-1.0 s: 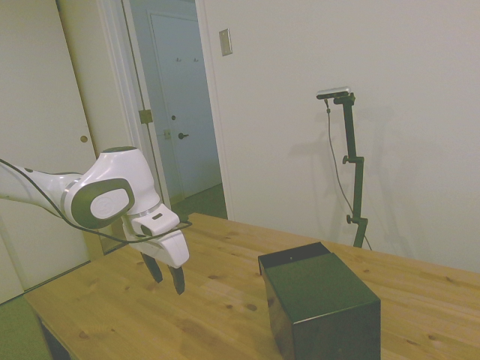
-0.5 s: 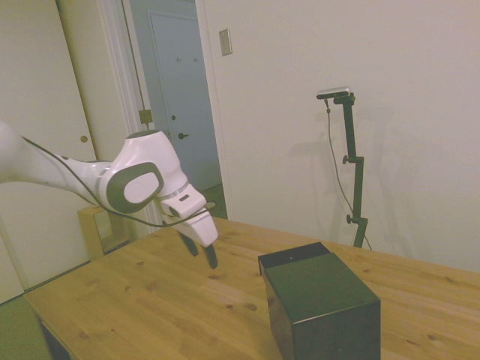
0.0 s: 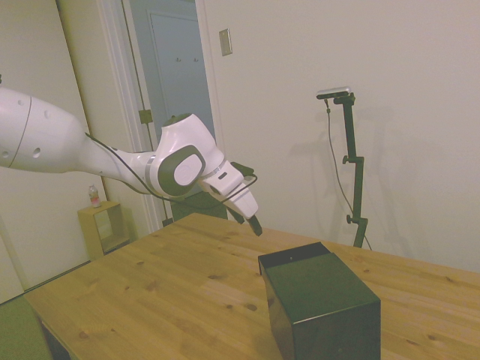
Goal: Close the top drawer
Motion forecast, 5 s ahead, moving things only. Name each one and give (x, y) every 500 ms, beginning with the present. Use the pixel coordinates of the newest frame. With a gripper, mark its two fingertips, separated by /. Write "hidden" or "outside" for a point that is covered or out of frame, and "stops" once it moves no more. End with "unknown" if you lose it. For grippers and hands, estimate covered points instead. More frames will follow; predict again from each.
gripper: (257, 233)/(241, 222) (285, 236)/(269, 223) (289, 240)/(274, 226) (295, 241)/(287, 232) (289, 240)/(287, 238) (281, 241)/(281, 241) (276, 239)/(276, 239) (280, 238)/(280, 238) (287, 244)/(287, 244) (289, 249)/(289, 249) (289, 254)/(289, 254)

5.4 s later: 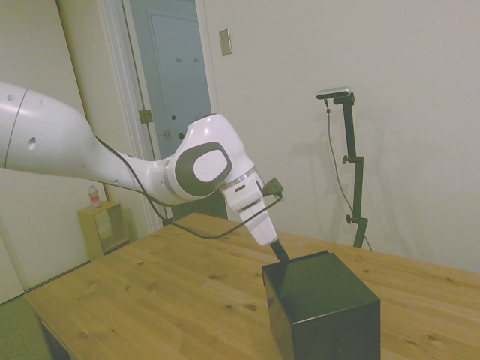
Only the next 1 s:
gripper: (285, 259)/(285, 259) (276, 265)/(276, 265) (279, 266)/(279, 266)

